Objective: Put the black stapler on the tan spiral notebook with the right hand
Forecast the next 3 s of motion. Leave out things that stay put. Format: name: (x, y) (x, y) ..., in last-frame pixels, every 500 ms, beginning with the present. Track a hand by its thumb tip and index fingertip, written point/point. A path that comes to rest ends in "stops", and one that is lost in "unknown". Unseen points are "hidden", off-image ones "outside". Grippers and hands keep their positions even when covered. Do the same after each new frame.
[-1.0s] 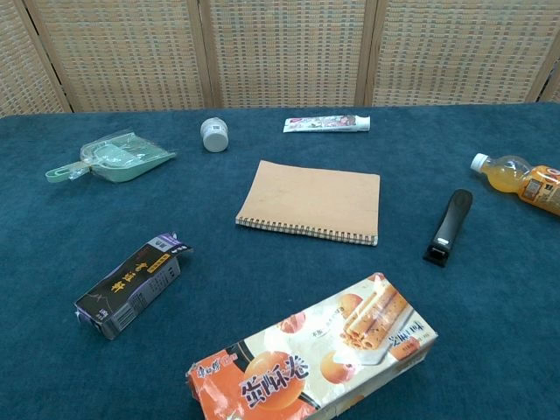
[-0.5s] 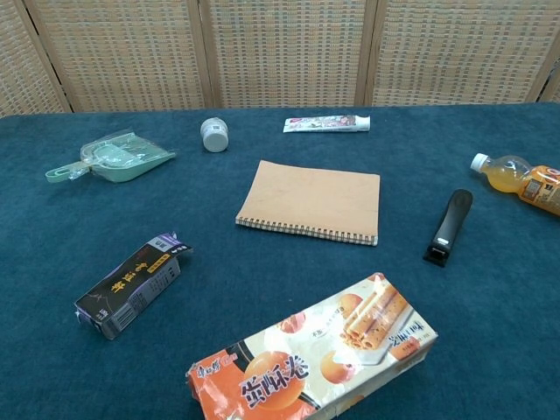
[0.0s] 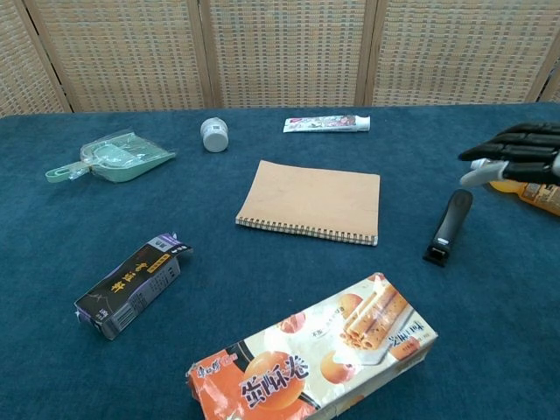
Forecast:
black stapler: (449, 228) (449, 228) (455, 225) (399, 170) (327, 177) (327, 188) (328, 191)
right robot hand: (558, 234)/(462, 181) (507, 263)/(409, 225) (465, 250)/(426, 236) (403, 194)/(371, 188) (329, 197)/(298, 190) (350, 200)/(280, 176) (466, 155)/(384, 86)

